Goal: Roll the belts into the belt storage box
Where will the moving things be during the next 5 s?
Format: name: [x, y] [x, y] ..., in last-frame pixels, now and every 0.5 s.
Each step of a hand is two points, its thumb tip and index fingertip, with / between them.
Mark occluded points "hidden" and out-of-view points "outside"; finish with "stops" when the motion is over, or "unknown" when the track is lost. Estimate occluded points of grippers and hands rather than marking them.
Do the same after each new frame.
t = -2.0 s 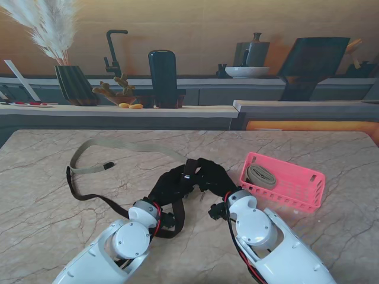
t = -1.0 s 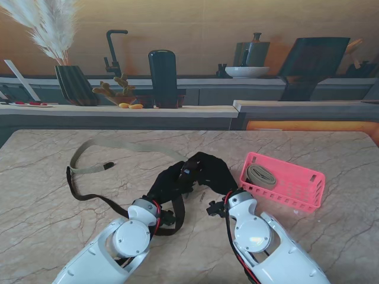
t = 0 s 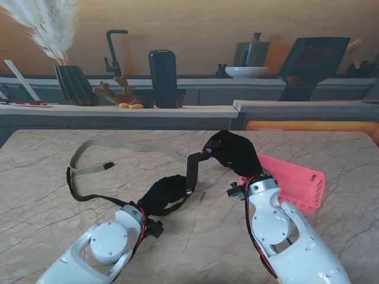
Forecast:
dark brown belt: [148, 189] [150, 195] [152, 200] [155, 200] [157, 199] [157, 198] [160, 198] [164, 199] [166, 200] [165, 198] [164, 195]
left hand: [189, 192]/[188, 179] [187, 190]/[189, 183] [184, 188]/[189, 186] [185, 177]/[191, 178] [185, 167]/[196, 174] [185, 163]/[200, 174] [188, 164]/[198, 175] [191, 168]/[196, 178] [193, 177]/[192, 181] [194, 181]/[188, 177] [191, 176]/[182, 170]
right hand: [208, 151]/[207, 146] [205, 158]/[204, 152] [201, 165]/[201, 158] [197, 173]/[196, 162] [197, 178]/[195, 165] [197, 182]/[194, 166] [197, 180]/[193, 161] [196, 177]/[193, 158] [197, 175]/[193, 159] [196, 171]/[192, 158] [196, 168]/[193, 156]

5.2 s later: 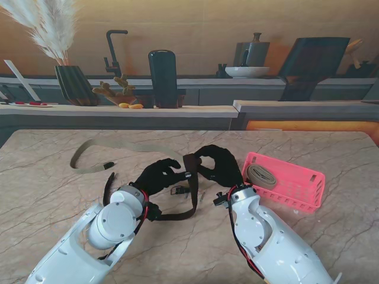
dark brown belt: [164, 194] [164, 192] [163, 191] [162, 192] [161, 191] [159, 188] [158, 186] [158, 187] [160, 190] [160, 191] [161, 193]
left hand: [189, 175]/[180, 167] [191, 176]/[183, 153] [193, 178]/[187, 149] [196, 183]/[190, 147] [195, 182]/[191, 147] [192, 179]/[189, 148] [189, 176]/[188, 149] [189, 175]/[189, 150] [190, 176]/[190, 153] [196, 176]/[191, 155] [200, 179]/[192, 158]

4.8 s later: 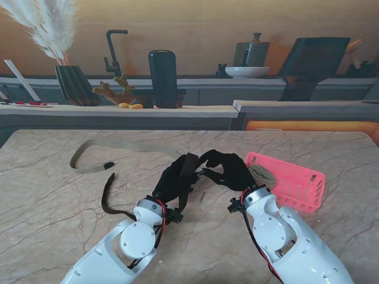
left hand: [199, 176]/[191, 156] [201, 182]/[194, 160] [200, 185]/[196, 163] [198, 186]/[196, 164] [199, 187]/[195, 167] [200, 191]/[195, 171] [201, 189]/[195, 169] [199, 182]/[193, 165] [198, 177]/[192, 164] [194, 174]/[188, 165] [188, 171]/[184, 169]
right hand: [201, 172]/[198, 161] [201, 170]/[200, 160] [202, 172]/[201, 157] [199, 182]/[199, 153] [193, 176]/[194, 160] [192, 179]/[194, 164] [194, 175]/[195, 160] [196, 166]/[199, 155] [198, 160]/[202, 153] [198, 160]/[201, 148] [197, 165]/[194, 142]

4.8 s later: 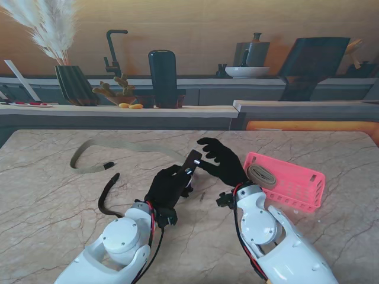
dark brown belt: [161, 189] [162, 189] [166, 192] [168, 193] [170, 189] [171, 184] [171, 178] stops
left hand: [189, 172]/[182, 167] [188, 169]/[187, 173] [191, 170]/[192, 176] [190, 170]/[193, 176] [189, 167]/[190, 167] [189, 165]/[186, 156] [194, 170]/[185, 157] [196, 168]/[185, 152] [195, 162]/[180, 143] [196, 161]/[180, 144] [198, 162]/[182, 146]
right hand: [197, 162]/[197, 142] [198, 170]/[189, 141] [199, 171]/[188, 154] [199, 173]/[190, 161] [201, 170]/[193, 158] [203, 164]/[198, 152] [204, 156]/[201, 145] [198, 159]/[195, 148] [187, 174]/[187, 156] [189, 174]/[189, 157] [195, 170]/[193, 155]

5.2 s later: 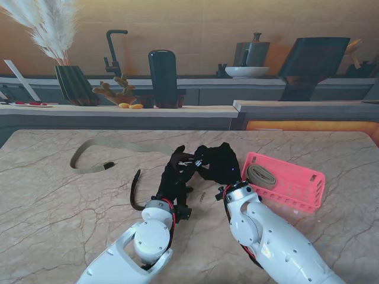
dark brown belt: [169, 179] [168, 179] [166, 177] [163, 174] [163, 175] [170, 183] [175, 191] [176, 193] [177, 193] [178, 187] [182, 177]
left hand: [199, 163]/[183, 147] [196, 161]/[179, 142] [193, 158]/[180, 144] [187, 154]/[179, 143] [187, 157]/[182, 147] [197, 172]/[195, 162] [200, 185]/[196, 172] [201, 186]/[198, 176] [200, 187]/[196, 177] [198, 180]/[196, 168] [196, 175]/[193, 157]
right hand: [197, 169]/[195, 154] [192, 173]/[190, 156] [185, 182]/[184, 163] [180, 191]/[179, 172] [187, 191]/[184, 173] [200, 184]/[195, 163] [204, 185]/[191, 162] [201, 186]/[187, 170] [199, 188]/[185, 173] [200, 181]/[191, 167] [207, 167]/[202, 154]

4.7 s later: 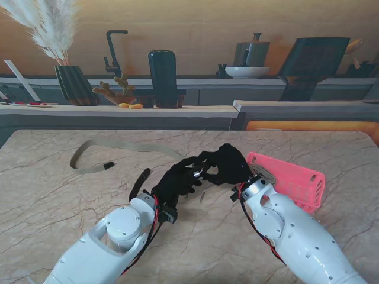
dark brown belt: [179, 182] [185, 172] [189, 166] [186, 164] [181, 167] [179, 171] [182, 176] [188, 188] [188, 195] [188, 199] [190, 193]
left hand: [197, 174]/[196, 159] [195, 175]/[191, 156] [191, 176]/[184, 153] [199, 173]/[189, 157] [197, 164]/[184, 143] [191, 162]/[182, 144] [195, 168]/[187, 153] [203, 184]/[197, 171] [203, 190]/[197, 178] [203, 195]/[197, 182] [201, 193]/[195, 181]
right hand: [201, 175]/[196, 161] [212, 161]/[207, 148] [218, 152]/[215, 138] [209, 152]/[208, 138] [197, 166]/[190, 149] [189, 178]/[185, 156] [198, 181]/[193, 155] [210, 177]/[200, 153] [207, 183]/[192, 164] [203, 187]/[187, 174] [203, 182]/[190, 171]

